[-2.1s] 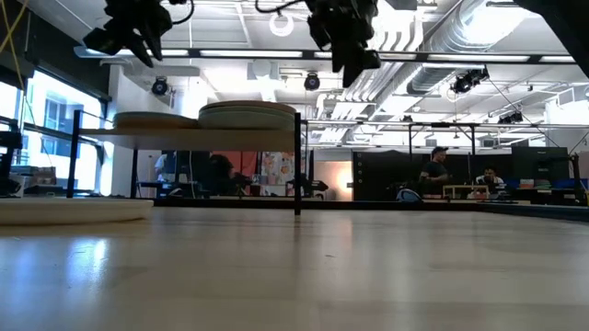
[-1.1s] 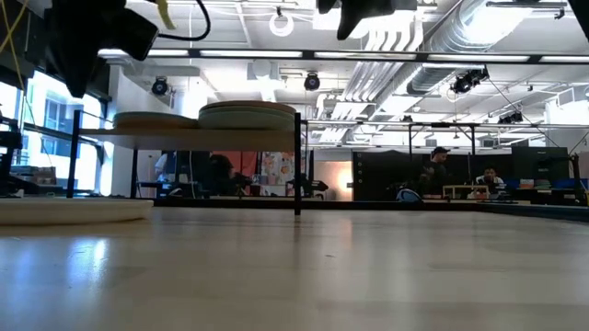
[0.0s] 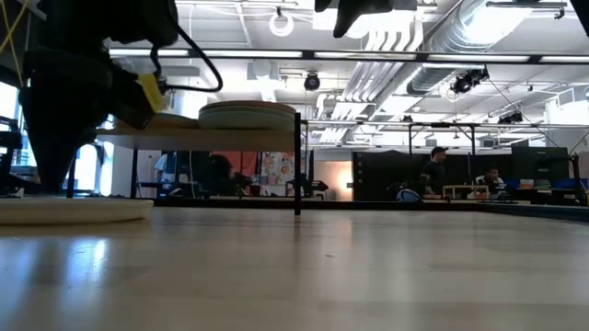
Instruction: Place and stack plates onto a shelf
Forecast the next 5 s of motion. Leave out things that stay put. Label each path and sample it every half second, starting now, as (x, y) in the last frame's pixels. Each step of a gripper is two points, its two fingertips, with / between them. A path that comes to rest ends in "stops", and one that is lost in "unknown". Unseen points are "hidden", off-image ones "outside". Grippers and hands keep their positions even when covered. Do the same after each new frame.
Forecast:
cream plate: (61, 211) (57, 211) (46, 200) (62, 142) (79, 84) (115, 74) (137, 81) (147, 91) (152, 101) (154, 109) (156, 111)
robot's left gripper: (53, 191)/(53, 189) (48, 215)/(49, 215) (41, 218)/(41, 218) (29, 143)/(29, 143) (62, 54)/(62, 53) (107, 52)/(107, 52) (129, 62)/(129, 62) (150, 81)/(150, 81) (145, 95)/(145, 95) (149, 108)/(149, 108) (155, 109)/(155, 109)
robot's right gripper: (322, 14)/(337, 35) (322, 14)/(337, 35) (322, 14)/(337, 35) (321, 17)/(336, 37) (320, 20)/(335, 38) (317, 25)/(333, 41) (316, 29)/(332, 44) (314, 39)/(330, 52) (315, 55)/(328, 66) (316, 62)/(328, 73) (317, 62)/(328, 73)

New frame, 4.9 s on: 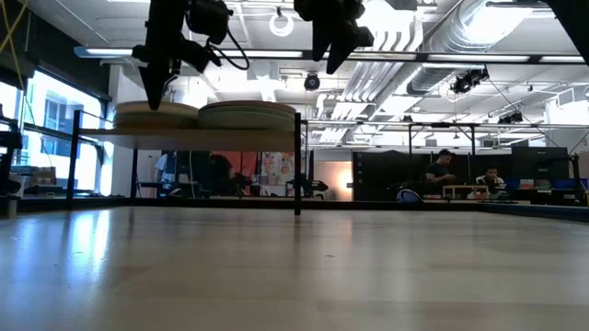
robot's left gripper: (155, 109)/(155, 109) (157, 109)/(156, 109) (161, 96)/(159, 96) (169, 107)/(169, 108) (171, 120)/(171, 121) (167, 111)/(167, 111) (189, 64)/(190, 59) outside outside (124, 9)/outside (129, 48)/(118, 39)
robot's right gripper: (317, 62)/(328, 73) (317, 62)/(328, 73) (317, 62)/(328, 73) (317, 62)/(328, 73) (318, 63)/(328, 73) (318, 64)/(328, 74) (292, 49)/(303, 63) outside/(252, 13) outside outside outside

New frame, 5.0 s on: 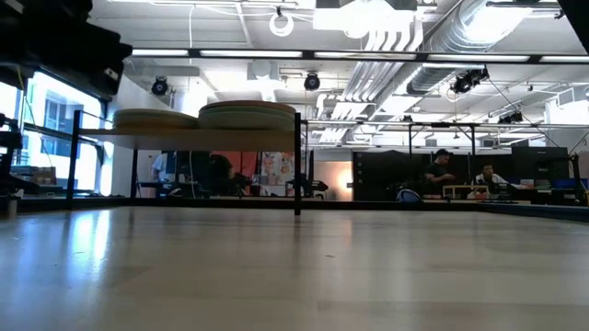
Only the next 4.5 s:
robot's left gripper: (129, 48)/(118, 39) (141, 74)/(132, 68) stops
robot's right gripper: outside outside outside outside outside outside (484, 19)/(467, 40) (474, 65)/(461, 82) (472, 89)/(460, 103) (473, 89)/(461, 104)

